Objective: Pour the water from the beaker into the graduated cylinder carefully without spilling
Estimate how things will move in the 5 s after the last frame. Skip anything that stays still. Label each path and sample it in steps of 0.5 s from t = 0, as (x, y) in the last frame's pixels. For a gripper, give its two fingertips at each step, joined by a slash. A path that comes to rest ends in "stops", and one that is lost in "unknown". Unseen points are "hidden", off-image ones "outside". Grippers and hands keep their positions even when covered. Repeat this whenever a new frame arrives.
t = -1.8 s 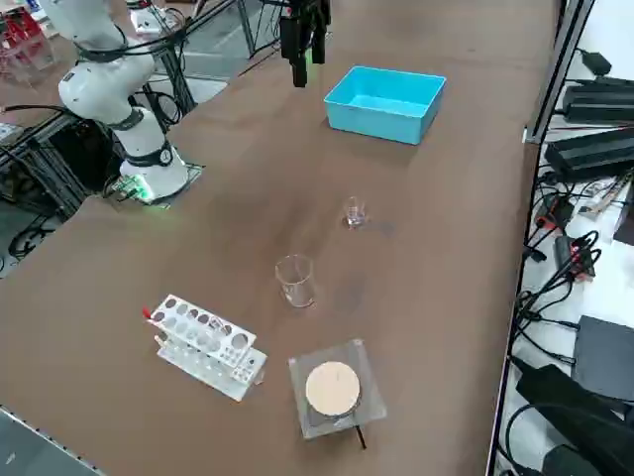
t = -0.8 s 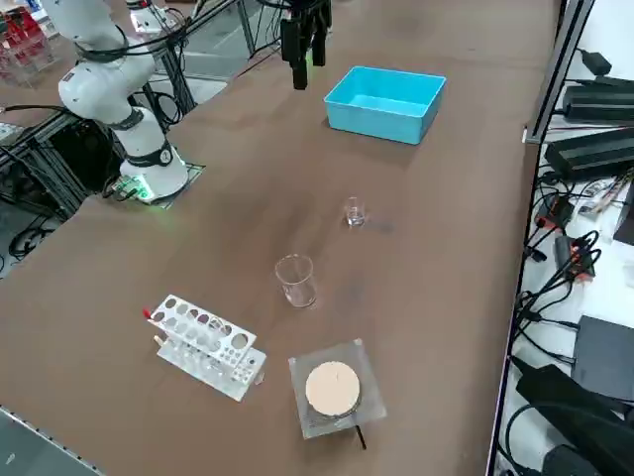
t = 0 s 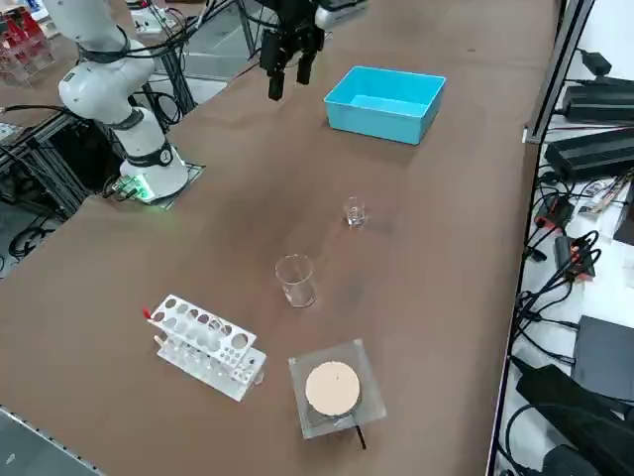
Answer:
gripper: (274, 98)/(302, 84) (285, 104)/(314, 100) (302, 112)/(332, 121) (316, 139)/(347, 156) (327, 164)/(359, 178) (343, 179)/(375, 189) (343, 194)/(375, 204) (338, 203)/(370, 214) (335, 207)/(366, 218) (337, 214)/(357, 221) (336, 211)/(357, 219)

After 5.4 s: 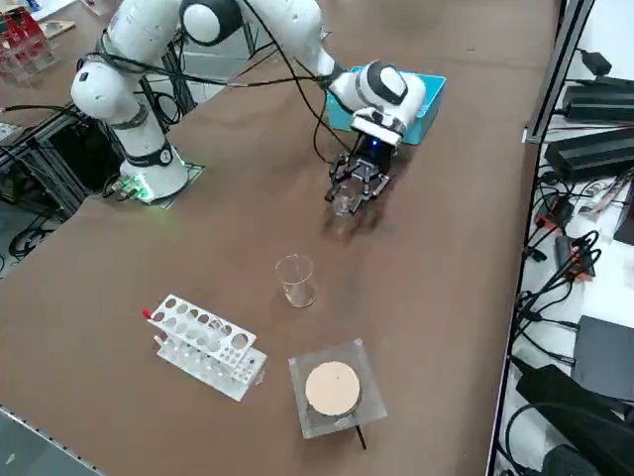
small glass beaker: (344, 201) (330, 212) (317, 222) (307, 228) (297, 234) (293, 238) (292, 241) (294, 243) (298, 240) (304, 232) (315, 214)
gripper: (329, 203)/(349, 213) (319, 217)/(341, 230) (301, 227)/(325, 240) (292, 238)/(316, 250) (283, 237)/(307, 248) (277, 240)/(301, 250) (278, 243)/(303, 252) (281, 243)/(306, 250) (283, 243)/(308, 250) stops

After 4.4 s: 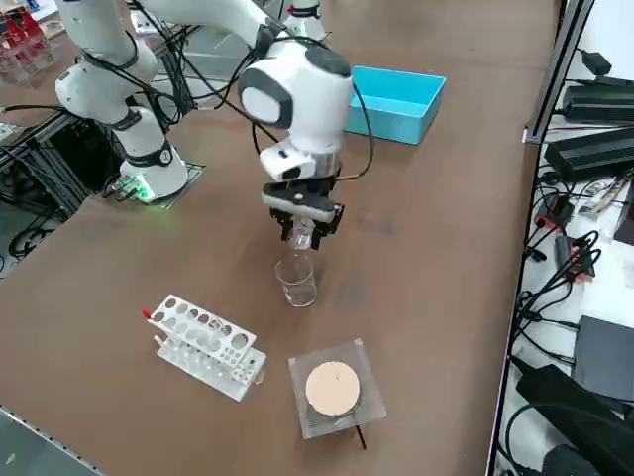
small glass beaker: (301, 236) (312, 219) (323, 201) (334, 190) (346, 198) (354, 206) stops
gripper: (288, 240)/(313, 247) (286, 240)/(311, 249) (299, 210)/(324, 220) (320, 197)/(345, 204) (334, 202)/(357, 207) (342, 212)/(365, 216) (341, 217)/(362, 220) (336, 214)/(368, 219) (343, 206)/(376, 211) (350, 182)/(382, 189) (351, 154)/(385, 162)

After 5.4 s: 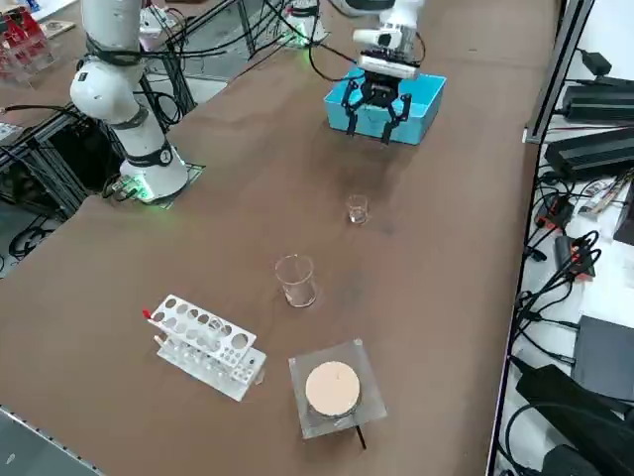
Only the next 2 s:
gripper: (349, 135)/(384, 143) (344, 117)/(381, 118) (324, 105)/(358, 97) (310, 86)/(330, 62) (295, 66)/(312, 43)

